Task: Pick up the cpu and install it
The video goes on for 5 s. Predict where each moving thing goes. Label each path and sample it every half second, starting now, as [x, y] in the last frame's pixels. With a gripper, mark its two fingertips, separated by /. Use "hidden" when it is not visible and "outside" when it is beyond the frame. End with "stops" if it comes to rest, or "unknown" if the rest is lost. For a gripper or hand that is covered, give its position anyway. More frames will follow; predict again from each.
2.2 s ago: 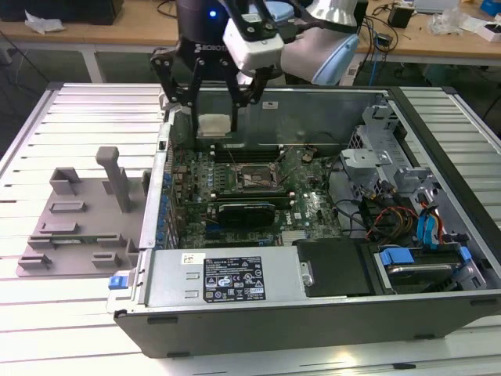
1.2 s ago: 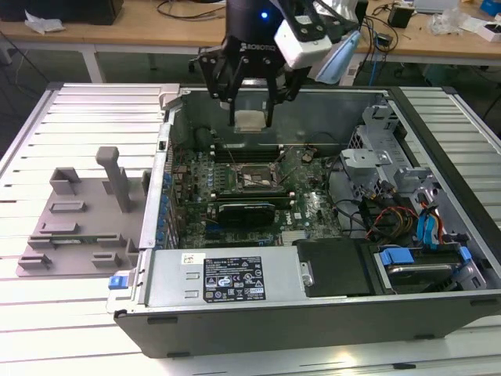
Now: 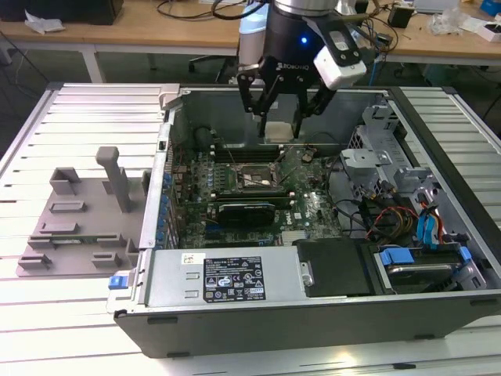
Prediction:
silver square CPU: [279, 132] [287, 139] [290, 141] [288, 142] [287, 142] [287, 142] [286, 141] stops
gripper: [293, 139]/[265, 139] [301, 145]/[274, 145] [301, 149]/[275, 148] [299, 147]/[273, 147] [298, 150]/[272, 149] [297, 150]/[272, 150] [296, 147]/[271, 146] [296, 145]/[271, 144] stops

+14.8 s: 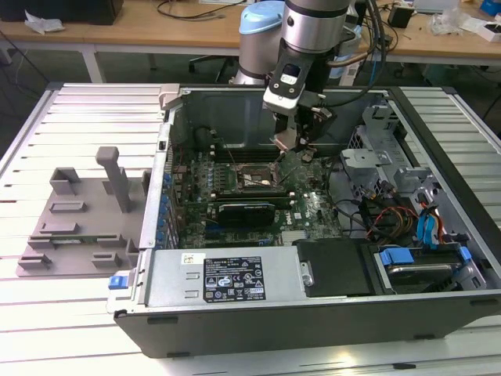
silver square CPU: [287, 140] [287, 140] [287, 142] [285, 143] [282, 144] [281, 144] [281, 144] [280, 144] [278, 144] stops
gripper: [297, 151]/[281, 136] [297, 152]/[282, 136] [297, 155]/[283, 139] [297, 155]/[284, 139] [290, 156]/[279, 139] [289, 156]/[280, 139] [288, 157]/[281, 139] [287, 157]/[281, 139] [287, 157]/[281, 140] [283, 157]/[278, 140] [281, 157]/[276, 139]

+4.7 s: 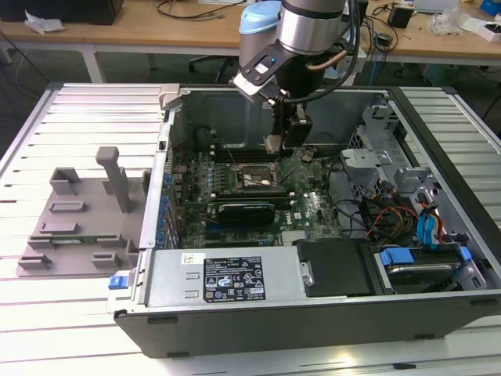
silver square CPU: [276, 144] [274, 144] [272, 143] [270, 143] [264, 148] [261, 151] [259, 154] [256, 159] [256, 163] [256, 166] [256, 169]
gripper: [283, 157]/[277, 140] [280, 156]/[275, 139] [278, 155]/[273, 139] [276, 156]/[271, 140] [270, 160]/[266, 144] [265, 164]/[262, 147] [262, 167]/[260, 150] [260, 172]/[258, 156] [259, 176]/[257, 160] [259, 179]/[257, 163] [259, 181]/[257, 165]

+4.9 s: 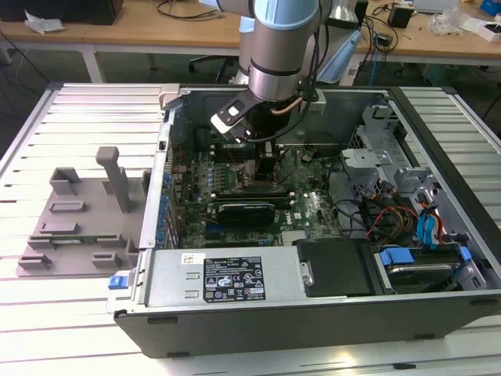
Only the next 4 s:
gripper: [259, 181]/[257, 165] [259, 183]/[256, 166] [258, 185]/[256, 169] [258, 186]/[255, 170] [258, 187]/[255, 168] [258, 187]/[255, 168] [259, 180]/[256, 161] [259, 164]/[258, 156] [259, 152]/[259, 151]

